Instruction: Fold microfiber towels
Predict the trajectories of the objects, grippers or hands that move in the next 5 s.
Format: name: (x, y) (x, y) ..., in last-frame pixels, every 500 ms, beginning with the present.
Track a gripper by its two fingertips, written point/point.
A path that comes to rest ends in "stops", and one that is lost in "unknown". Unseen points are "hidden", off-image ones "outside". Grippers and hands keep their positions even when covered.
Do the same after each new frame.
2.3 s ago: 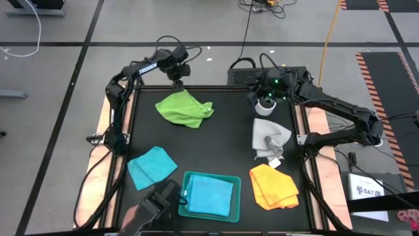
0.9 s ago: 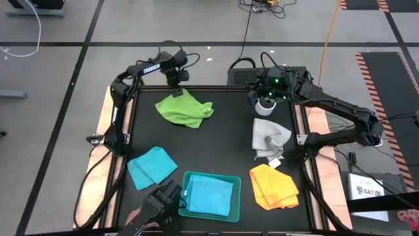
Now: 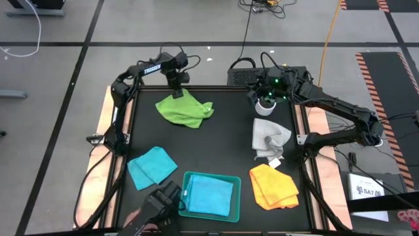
green microfiber towel: (184, 109) (184, 109) (184, 109) (185, 105) (189, 95) (191, 92) (191, 95) (192, 99) (193, 101) (194, 104) (194, 107)
robot's left gripper: (176, 90)/(178, 96) (179, 95)/(180, 95) (180, 95)/(180, 95) (179, 87)/(179, 87) (179, 68)/(179, 68) (180, 68)/(180, 68) (182, 74)/(182, 74) (185, 80)/(185, 80) (189, 85)/(189, 85) (187, 87)/(187, 87) (184, 88)/(184, 88)
robot's right gripper: (246, 86)/(248, 84) (246, 86)/(248, 84) (246, 86)/(248, 84) (246, 86)/(248, 84) (242, 94)/(243, 92) (225, 99)/(226, 95) (216, 97)/(218, 91) (214, 97)/(215, 91) (212, 106)/(213, 100) (213, 104)/(214, 98) (212, 101)/(212, 94)

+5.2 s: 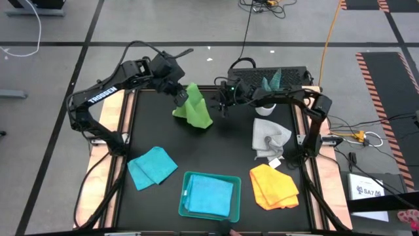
green microfiber towel: (194, 108) (195, 115) (196, 116) (196, 116) (196, 116) (197, 115) (203, 99) (213, 75) (215, 74) (215, 79) (215, 95)
robot's left gripper: (186, 92)/(186, 92) (188, 104)/(188, 104) (188, 102)/(188, 102) (188, 102)/(188, 102) (188, 104)/(188, 104) (186, 97)/(186, 97) (193, 77)/(193, 77) (184, 54)/(184, 54) (181, 51)/(181, 51) (186, 59)/(186, 59) (185, 84)/(185, 84)
robot's right gripper: (210, 105)/(211, 98) (209, 107)/(209, 100) (210, 120)/(209, 113) (208, 120)/(207, 113) (207, 118)/(207, 115) (216, 113)/(216, 113) (234, 81)/(234, 81) (243, 53)/(243, 53) (242, 54)/(242, 54) (242, 64)/(242, 64) (235, 94)/(235, 94)

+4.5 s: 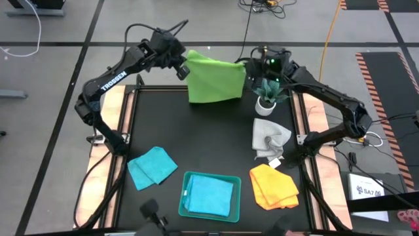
green microfiber towel: (215, 79) (215, 95) (215, 112) (215, 121) (216, 127) (216, 129) (216, 125) (215, 122) stops
robot's left gripper: (186, 59)/(186, 59) (185, 84)/(185, 84) (188, 115)/(188, 115) (187, 132)/(187, 132) (189, 147)/(189, 147) (193, 134)/(193, 134) (191, 118)/(191, 118) (188, 109)/(188, 109) (187, 104)/(189, 106) (184, 101)/(189, 104) (187, 106)/(192, 109)
robot's right gripper: (242, 64)/(242, 64) (235, 94)/(235, 94) (238, 122)/(238, 122) (234, 147)/(234, 147) (237, 161)/(237, 161) (240, 142)/(240, 142) (240, 122)/(240, 122) (239, 115)/(239, 115) (239, 112)/(240, 111) (240, 107)/(241, 102) (238, 126)/(238, 126)

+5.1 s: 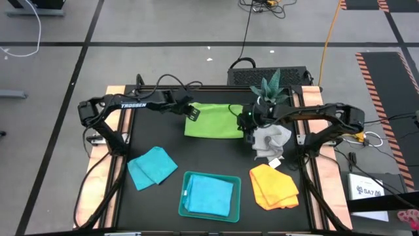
green microfiber towel: (214, 121) (214, 121) (220, 128) stops
robot's left gripper: (188, 107)/(192, 110) (188, 108)/(193, 111) (188, 109)/(193, 112) (194, 108)/(199, 111) (196, 113)/(201, 116) (186, 110)/(191, 113) (197, 111)/(201, 114) (192, 110)/(197, 113) (188, 110)/(193, 113) (196, 112)/(201, 114) (198, 116)/(203, 118)
robot's right gripper: (237, 129)/(237, 129) (235, 140)/(235, 140) (242, 147)/(242, 147) (242, 141)/(242, 141) (241, 138)/(241, 138) stops

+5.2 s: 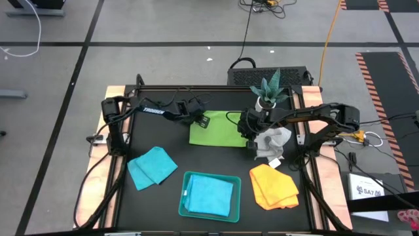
robot's left gripper: (196, 115)/(201, 118) (194, 117)/(199, 120) (198, 117)/(201, 119) (199, 129)/(199, 129) (200, 137)/(200, 137) (193, 137)/(193, 137) (196, 136)/(196, 136) (198, 132)/(198, 132) (195, 120)/(195, 120) (196, 120)/(196, 120) (192, 128)/(192, 128)
robot's right gripper: (241, 136)/(241, 136) (239, 135)/(239, 135) (238, 135)/(238, 135) (238, 134)/(238, 134) (238, 134)/(238, 134) (238, 135)/(238, 135) (242, 145)/(242, 145) (238, 142)/(238, 142) stops

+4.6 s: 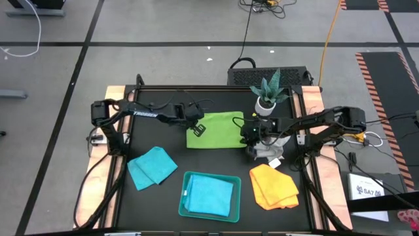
green microfiber towel: (216, 130) (216, 131) (218, 138) (218, 141) (217, 141) (217, 141) (214, 141) (208, 140) (204, 141) (204, 141) (204, 136)
robot's left gripper: (195, 122)/(195, 122) (193, 130)/(193, 130) (196, 145)/(196, 145) (204, 133)/(204, 133) (213, 125)/(213, 125) (219, 131)/(219, 131) (213, 126)/(213, 126) (197, 129)/(197, 129) (203, 121)/(203, 121) (202, 129)/(202, 129) (199, 118)/(199, 118)
robot's right gripper: (240, 142)/(240, 142) (240, 138)/(240, 138) (240, 128)/(240, 128) (239, 125)/(239, 125) (241, 114)/(241, 114) (243, 112)/(243, 112) (244, 112)/(244, 112) (244, 113)/(244, 113) (244, 114)/(244, 114) (245, 115)/(245, 115) (244, 119)/(244, 119)

